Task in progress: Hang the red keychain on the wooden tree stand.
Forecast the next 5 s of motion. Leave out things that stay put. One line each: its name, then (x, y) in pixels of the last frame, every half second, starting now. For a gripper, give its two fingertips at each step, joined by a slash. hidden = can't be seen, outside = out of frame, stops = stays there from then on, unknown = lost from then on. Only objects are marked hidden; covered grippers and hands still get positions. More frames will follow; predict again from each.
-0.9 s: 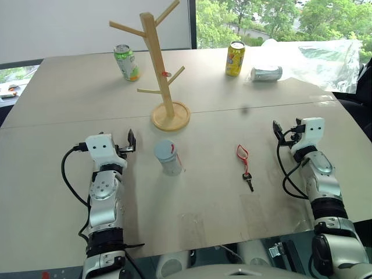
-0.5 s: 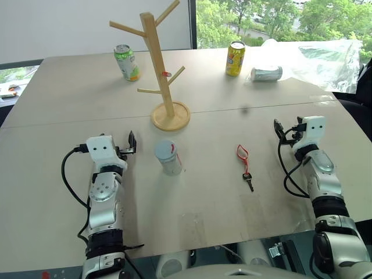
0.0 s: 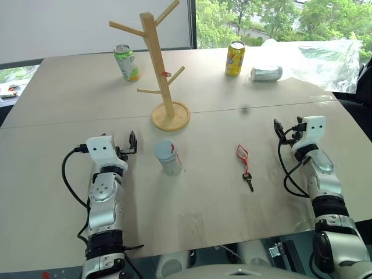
clear bottle with gray lid: (169, 158) (169, 158) (169, 158) (169, 158) (169, 158) (169, 158) (170, 156) (111, 151) (42, 158) (28, 165) (27, 166)
left gripper: (104, 133)/(133, 131) (108, 133)/(135, 131) (112, 123)/(141, 124) (117, 116)/(148, 120) (140, 125)/(169, 134) (163, 135)/(189, 148) (161, 144)/(186, 152) (100, 146)/(123, 145) (33, 159)/(52, 148) (12, 174)/(43, 152) (54, 169)/(88, 151)
right gripper: (275, 119)/(298, 116) (263, 138)/(281, 126) (262, 174)/(270, 151) (261, 193)/(263, 165) (260, 192)/(261, 163) (258, 190)/(260, 162) (257, 190)/(259, 161) (254, 186)/(257, 156) (250, 179)/(254, 150) (248, 176)/(252, 147) (248, 174)/(252, 146)

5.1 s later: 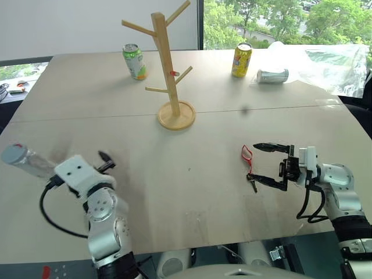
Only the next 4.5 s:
red keychain with key: (246, 167) (246, 167) (246, 167) (246, 167) (238, 142) (224, 102) (207, 79) (184, 87) (172, 86) (162, 91)
left gripper: (66, 167)/(99, 151) (160, 160)/(183, 177) (173, 181)/(190, 208) (180, 181)/(196, 210) (176, 163)/(194, 189) (167, 131)/(190, 153) (150, 99)/(179, 112) (141, 93)/(169, 101) (141, 93)/(169, 101) (143, 92)/(171, 99)
right gripper: (248, 174)/(252, 145) (235, 130)/(256, 119) (243, 162)/(259, 148) (234, 166)/(250, 153) (227, 142)/(240, 133) (220, 102)/(228, 96) (203, 78)/(207, 74) (182, 86)/(185, 82) (173, 84)/(179, 78) (169, 84)/(189, 68)

